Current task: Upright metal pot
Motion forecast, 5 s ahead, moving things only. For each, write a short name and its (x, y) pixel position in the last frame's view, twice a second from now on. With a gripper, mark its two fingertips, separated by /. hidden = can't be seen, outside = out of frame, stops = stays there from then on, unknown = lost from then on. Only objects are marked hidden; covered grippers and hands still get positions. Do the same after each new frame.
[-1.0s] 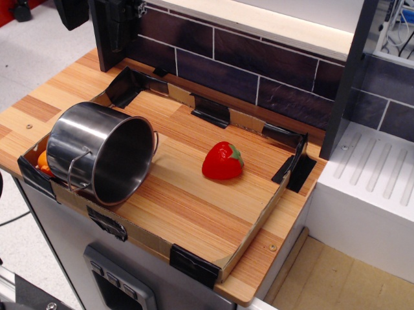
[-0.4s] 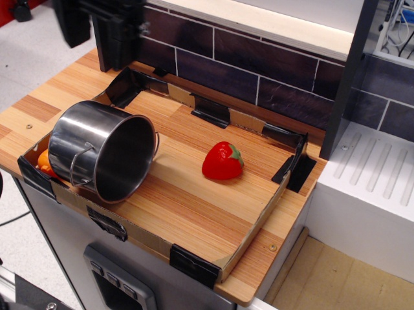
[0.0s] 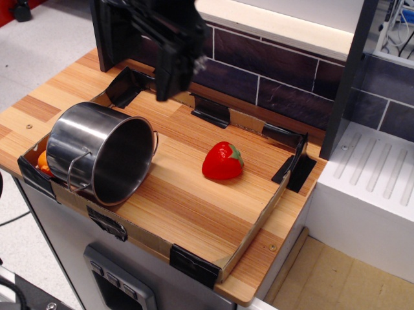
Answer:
metal pot: (100, 153) (101, 152) (101, 152) (99, 153) (101, 152) (105, 150) (118, 147) (132, 151) (122, 152) (125, 161) (126, 163)
black robot gripper: (115, 63)/(162, 100) (109, 114)/(162, 159) (98, 127)/(151, 167) (86, 140)/(137, 176) (80, 147)/(129, 182) (82, 141)/(126, 170) (81, 143)/(104, 159) (86, 136)/(109, 149) (78, 125)/(96, 130) (65, 133)/(83, 139) (61, 128)/(80, 137)

